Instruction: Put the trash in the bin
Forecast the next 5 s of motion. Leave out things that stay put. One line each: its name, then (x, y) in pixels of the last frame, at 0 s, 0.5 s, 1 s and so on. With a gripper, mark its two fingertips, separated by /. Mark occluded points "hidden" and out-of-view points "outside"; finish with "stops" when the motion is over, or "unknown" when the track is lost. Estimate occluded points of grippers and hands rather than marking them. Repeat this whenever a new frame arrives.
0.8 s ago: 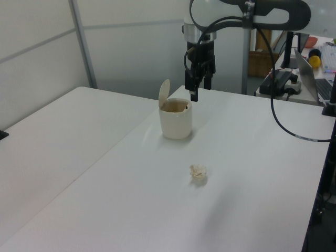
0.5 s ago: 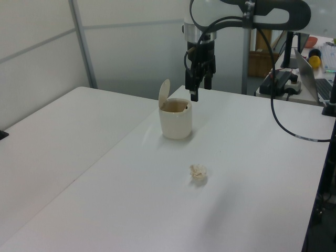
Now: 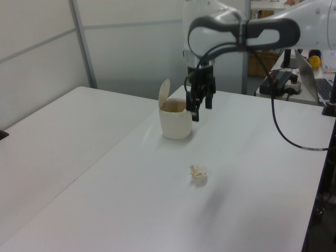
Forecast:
crumpled paper ball: (198, 173) (198, 173) (198, 173) (198, 173) (198, 173) (188, 149) (183, 113) (181, 100) (175, 104) hidden hidden
gripper: (209, 109)/(197, 121) (209, 130)/(197, 142) (206, 146)/(194, 160) (204, 162)/(192, 179) (202, 169)/(194, 182) (190, 153)/(186, 158) (183, 117)/(180, 119) (182, 97)/(179, 98) (176, 106)/(171, 106) (178, 99)/(163, 100) (185, 96)/(165, 98)

